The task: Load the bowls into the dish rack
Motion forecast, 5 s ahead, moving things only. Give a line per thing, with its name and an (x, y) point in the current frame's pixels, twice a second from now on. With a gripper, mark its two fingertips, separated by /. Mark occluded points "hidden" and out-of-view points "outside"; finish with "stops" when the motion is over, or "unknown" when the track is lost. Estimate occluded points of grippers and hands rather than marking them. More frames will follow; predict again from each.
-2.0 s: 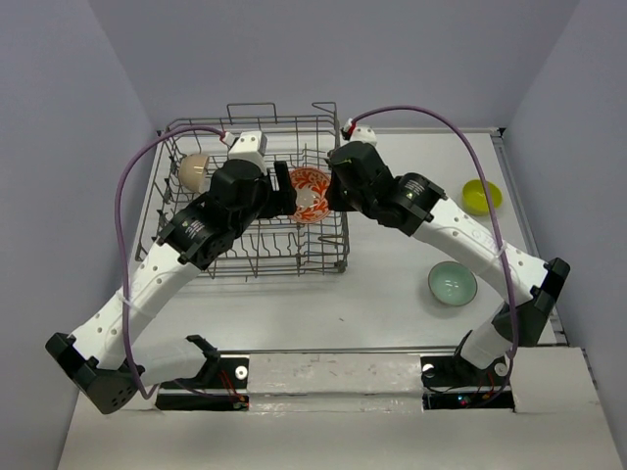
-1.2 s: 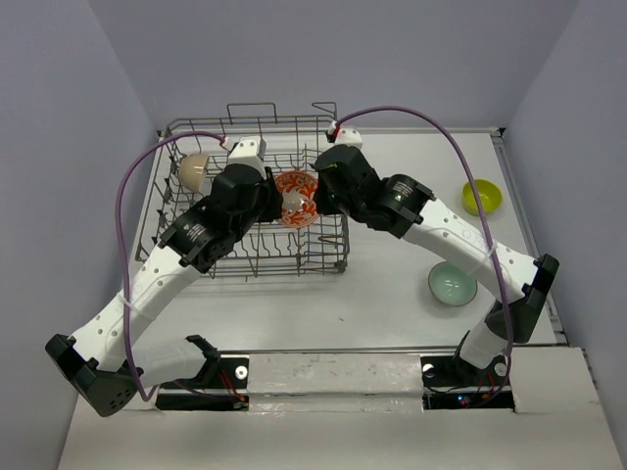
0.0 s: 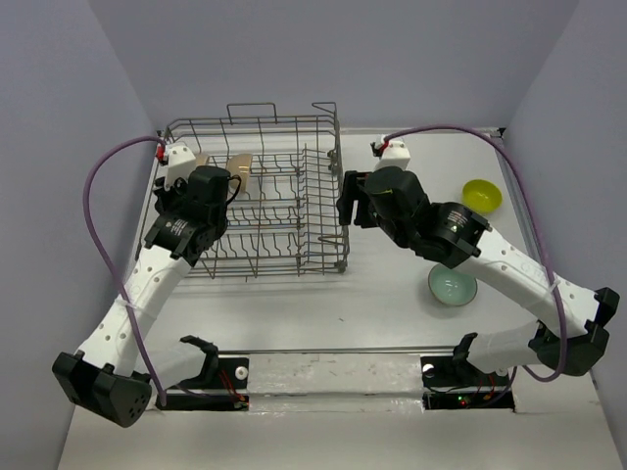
orange and white patterned bowl: hidden (169, 201) (183, 204) (190, 210) (198, 214) (202, 220) (206, 224) (206, 224) (207, 223) hidden hidden
robot's left gripper: (161, 204)/(162, 203) (155, 206)/(155, 206) (170, 203)/(171, 203) (178, 208)/(179, 208) (186, 210)/(186, 210) (193, 210)/(194, 210) (198, 212)/(210, 218) (197, 211)/(217, 219) (216, 201)/(243, 207) (219, 184)/(253, 184) (236, 195)/(268, 197)
robot's right gripper: (338, 202)/(365, 199) (345, 216)/(372, 212) (346, 222)/(373, 218) (350, 220)/(378, 217) (351, 219)/(379, 216) (352, 219)/(380, 216) (352, 219)/(380, 216) (353, 219)/(381, 216) (376, 204)/(406, 205) (472, 216)/(494, 234) (480, 200)/(494, 221)

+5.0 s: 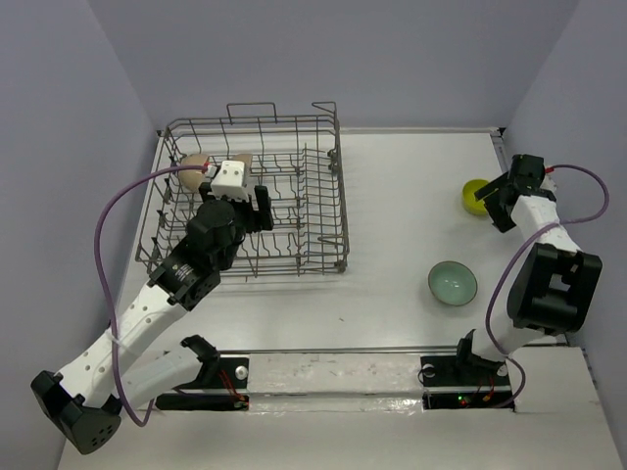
yellow bowl: (481, 197) (481, 197) (478, 192) (470, 190) (393, 160) (346, 174) (303, 187) (290, 190) (260, 191) hidden hidden
robot's left gripper: (236, 195)/(269, 197) (234, 195)/(267, 197) (235, 196)/(268, 198) (235, 197)/(268, 200) (252, 176)/(285, 177) (274, 172)/(302, 170) (275, 188)/(289, 187) (272, 192)/(277, 191) (238, 189)/(244, 188) (219, 199)/(224, 198) (226, 206)/(230, 207)
robot's right gripper: (480, 202)/(494, 222) (476, 198)/(486, 218) (481, 206)/(483, 212) (474, 207)/(474, 207) (400, 173)/(400, 173) (326, 191)/(326, 191) (320, 189)/(320, 189) (311, 193)/(320, 193) (320, 190)/(338, 190) (354, 200)/(373, 200) (370, 207)/(390, 208)

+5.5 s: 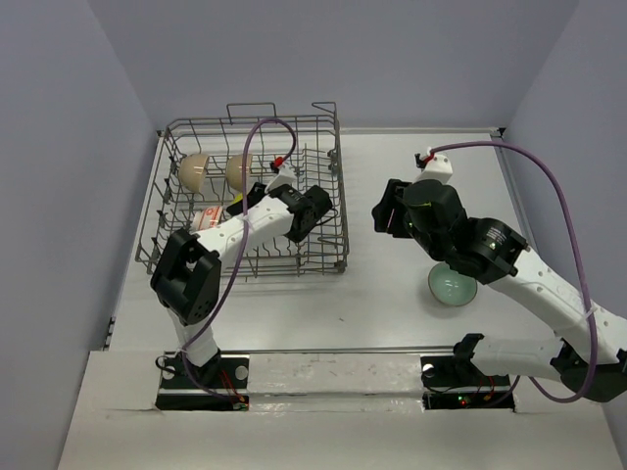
yellow bowl: (247, 208) (252, 209) (256, 212) (258, 215) (260, 216) hidden hidden hidden hidden hidden hidden
robot's left gripper: (232, 210)/(235, 210) (239, 209)/(243, 210) (242, 213)/(253, 216) (244, 216)/(263, 221) (248, 218)/(268, 223) (249, 221)/(268, 225) (246, 222)/(264, 225) (246, 226)/(262, 228) (247, 228)/(263, 230) stops

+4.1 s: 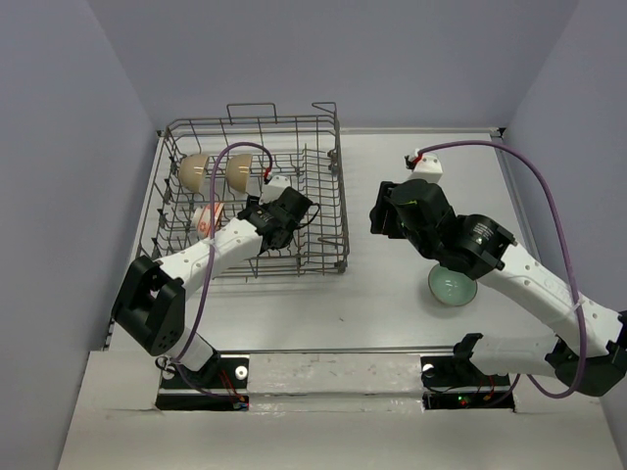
robot's left gripper: (247, 228)/(263, 230) (248, 229)/(263, 231) (249, 232)/(264, 234) (250, 234)/(266, 235) (254, 238)/(274, 240) (256, 238)/(278, 240) (258, 233)/(281, 234) (259, 235)/(282, 236) (260, 247)/(282, 247) (256, 231)/(279, 230) (255, 220)/(281, 221)
robot's right gripper: (372, 212)/(393, 213) (371, 213)/(392, 213) (369, 213)/(390, 213) (366, 214)/(387, 214) (366, 213)/(387, 213) (362, 213)/(383, 212) (360, 213)/(381, 212) stops

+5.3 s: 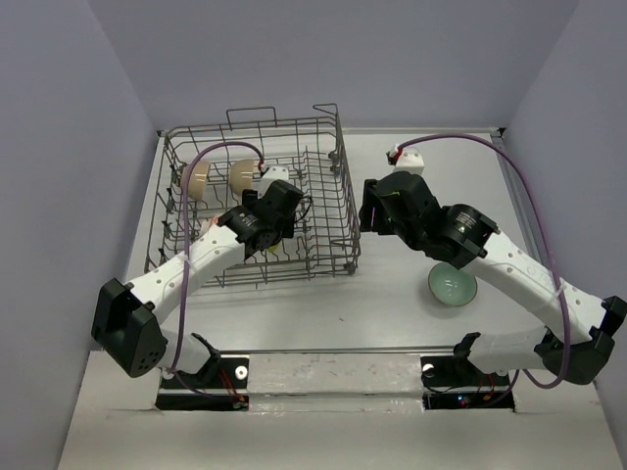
pale green bowl: (453, 284) (453, 284) (453, 284) (453, 284) (453, 284) (453, 284) (453, 282) (453, 282) (452, 281) (448, 277) (440, 267)
robot's left gripper: (255, 221)/(281, 224) (260, 218)/(286, 221) (258, 214)/(284, 217) (246, 179)/(276, 180) (247, 195)/(278, 198) stops
robot's right gripper: (361, 212)/(384, 211) (368, 209)/(391, 209) (390, 203)/(418, 205) (456, 226)/(485, 236) (452, 246)/(477, 256) (449, 263)/(472, 275) (445, 265)/(469, 278) (442, 268)/(457, 277) (438, 271)/(448, 277) (430, 275)/(438, 280) (424, 263)/(432, 269)

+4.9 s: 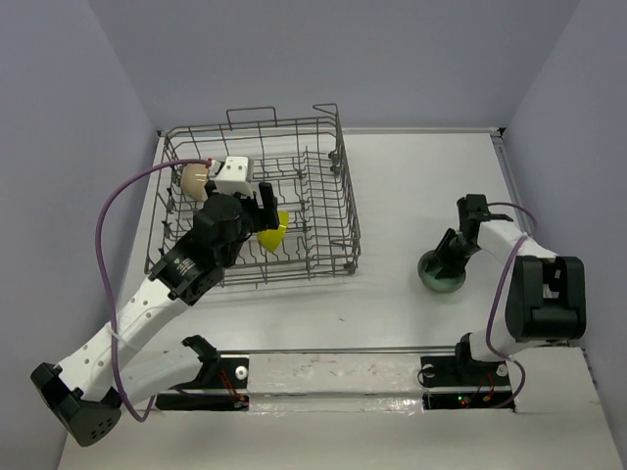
pale green bowl: (442, 271) (435, 249) (430, 231) (429, 230) (429, 230) (429, 230) (429, 230) (429, 230) (429, 230) (429, 229) (428, 223)
robot's right gripper: (426, 270)/(433, 275) (420, 238)/(427, 244) (419, 219)/(425, 225) (443, 197)/(453, 205) (456, 228)/(469, 236) (448, 240)/(460, 248) (444, 238)/(456, 247) (442, 237)/(452, 244) (441, 239)/(449, 245) (442, 237)/(450, 242) (444, 233)/(449, 236)

